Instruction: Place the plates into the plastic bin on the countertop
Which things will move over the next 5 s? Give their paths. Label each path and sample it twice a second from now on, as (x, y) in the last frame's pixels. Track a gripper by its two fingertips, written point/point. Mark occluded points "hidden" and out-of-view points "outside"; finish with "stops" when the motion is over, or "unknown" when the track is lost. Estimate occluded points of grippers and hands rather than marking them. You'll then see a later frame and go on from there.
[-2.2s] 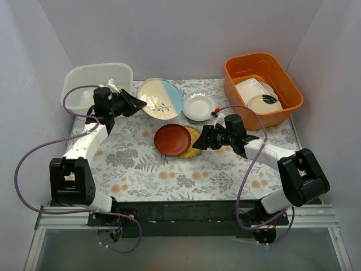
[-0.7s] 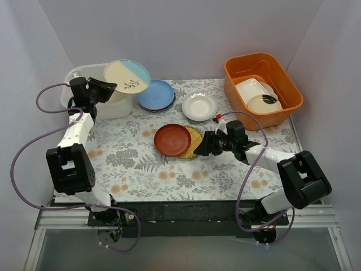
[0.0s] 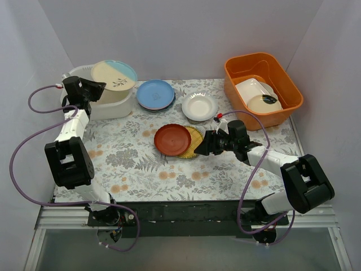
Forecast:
cream and light blue plate: (114, 76) (107, 78) (109, 87) (109, 86) (109, 90) (109, 91) (109, 92) (108, 95) (108, 94) (108, 100) (108, 100)
robot's left gripper: (104, 86)/(104, 83) (97, 88)/(97, 86) (101, 95)/(102, 93) (101, 94)/(102, 92) (102, 94)/(104, 89) (102, 94)/(104, 85) (101, 96)/(105, 83) (97, 99)/(105, 86) (100, 94)/(111, 82) (97, 90)/(109, 78) (103, 96)/(116, 84)

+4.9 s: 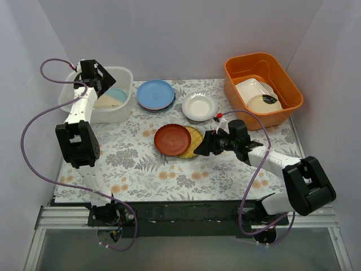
robot's left gripper: (100, 95)/(112, 83) (116, 97)/(130, 85) (130, 116)/(145, 106) (141, 135)/(155, 128) (144, 139)/(158, 132) (145, 146)/(158, 139) (145, 148)/(158, 140) (153, 150)/(163, 144) (159, 150)/(161, 148) stops

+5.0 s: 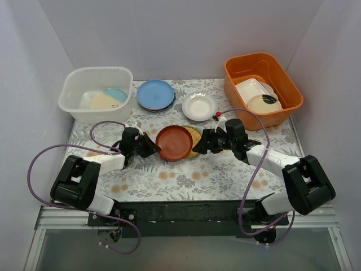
red-brown plate: (174, 143) (173, 141) (171, 138) (170, 133) (169, 122) (163, 111) (155, 97) (149, 89) (139, 82) (126, 77) (116, 79)
robot's left gripper: (159, 149)/(160, 148) (156, 146)/(157, 145) (156, 143)/(157, 142) (154, 139)/(155, 138) (153, 127)/(154, 127) (147, 117)/(148, 117) (139, 105)/(140, 105) (136, 100)/(137, 99) (125, 94)/(126, 93) (114, 91)/(115, 89) (110, 94)/(111, 93)

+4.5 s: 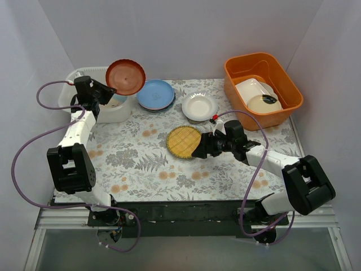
red-brown plate: (125, 77) (116, 79) (106, 81) (107, 86) (110, 95) (111, 99) stops
robot's left gripper: (114, 91)/(115, 89) (110, 94)/(111, 93) (99, 95)/(99, 94) (97, 99)/(98, 98) (96, 102)/(103, 91) (93, 100)/(103, 83) (109, 96)/(121, 83) (147, 123)/(161, 116) (159, 142)/(172, 136) (159, 151)/(173, 145) (164, 147)/(177, 141)
robot's right gripper: (192, 154)/(201, 151) (192, 153)/(202, 150) (192, 153)/(203, 150) (192, 155)/(202, 152) (192, 155)/(203, 152) (192, 155)/(202, 152) (192, 155)/(202, 152) (193, 153)/(205, 151) (196, 151)/(208, 150) (198, 147)/(208, 147) (202, 148)/(204, 148)

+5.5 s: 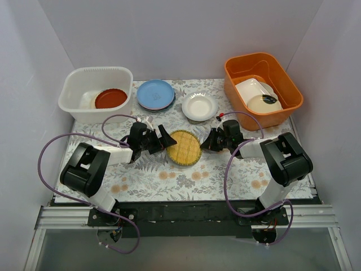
yellow woven plate: (183, 148) (183, 148) (184, 148) (182, 149) (181, 148) (178, 145) (172, 137) (158, 117) (144, 95) (129, 81) (115, 78)
robot's left gripper: (164, 148)/(176, 143) (172, 151)/(180, 147) (178, 153)/(179, 152) (174, 154)/(176, 153) (174, 152)/(176, 151) (170, 150)/(172, 149) (165, 142)/(167, 141) (158, 118)/(160, 117) (139, 94)/(141, 93) (120, 89)/(121, 87) (114, 85)/(114, 83)
robot's right gripper: (201, 146)/(201, 146) (201, 146)/(201, 146) (201, 147)/(202, 147) (199, 144)/(205, 145) (201, 145)/(214, 145) (200, 147)/(213, 147) (198, 148)/(210, 147) (199, 149)/(211, 147) (198, 149)/(209, 147) (197, 149)/(208, 147) (199, 151)/(211, 149)

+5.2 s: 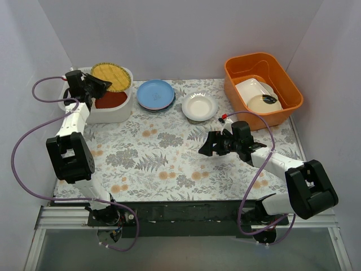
yellow woven plate: (111, 77) (107, 86) (109, 90) (110, 94) (110, 97) stops
robot's left gripper: (109, 85)/(110, 83) (105, 93)/(106, 91) (107, 97)/(108, 95) (105, 99)/(109, 92) (103, 102)/(109, 91) (92, 89)/(102, 74) (115, 85)/(129, 72) (149, 94)/(165, 86) (174, 111)/(187, 104) (179, 116)/(190, 109) (184, 117)/(192, 111)

